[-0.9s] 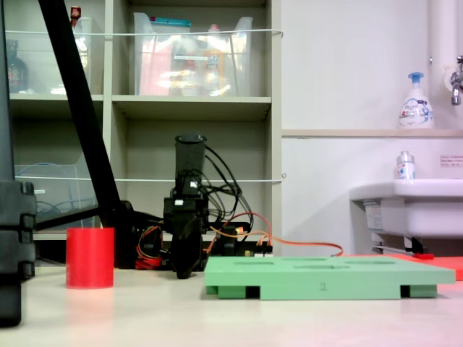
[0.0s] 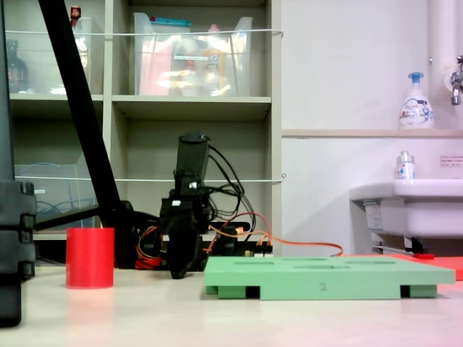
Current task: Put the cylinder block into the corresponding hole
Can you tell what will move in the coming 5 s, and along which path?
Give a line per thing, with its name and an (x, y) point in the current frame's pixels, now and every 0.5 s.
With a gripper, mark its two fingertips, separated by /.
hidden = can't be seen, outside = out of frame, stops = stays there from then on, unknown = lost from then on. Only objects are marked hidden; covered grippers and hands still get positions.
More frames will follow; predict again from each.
red cylinder block: (90, 258) (90, 258) (90, 258) (90, 258) (91, 258) (92, 259) (105, 247) (169, 186) (229, 193) (286, 216) (304, 231)
gripper: (182, 308)/(178, 276) (161, 269)/(162, 223) (152, 287)/(153, 219) (128, 303)/(130, 226) (105, 325)/(107, 243) (94, 306)/(95, 248) (96, 301)/(99, 243) (173, 214)/(178, 160) (283, 214)/(284, 165) (305, 253)/(315, 206) (313, 270)/(326, 223)

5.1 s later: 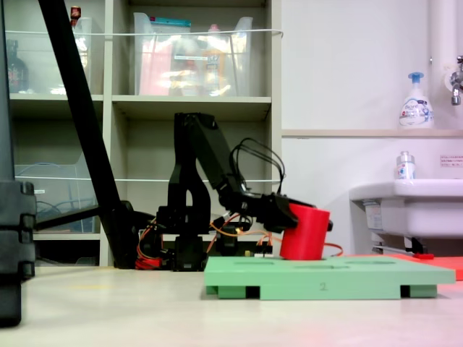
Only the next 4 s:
red cylinder block: (305, 233) (309, 244) (307, 248) (306, 253) stops
gripper: (315, 270)/(327, 223) (318, 281)/(332, 234) (317, 293)/(330, 245) (292, 305)/(310, 237) (291, 234)/(293, 175) (221, 198)/(221, 153) (178, 294)/(174, 259) (185, 308)/(182, 279) (185, 308)/(183, 279)

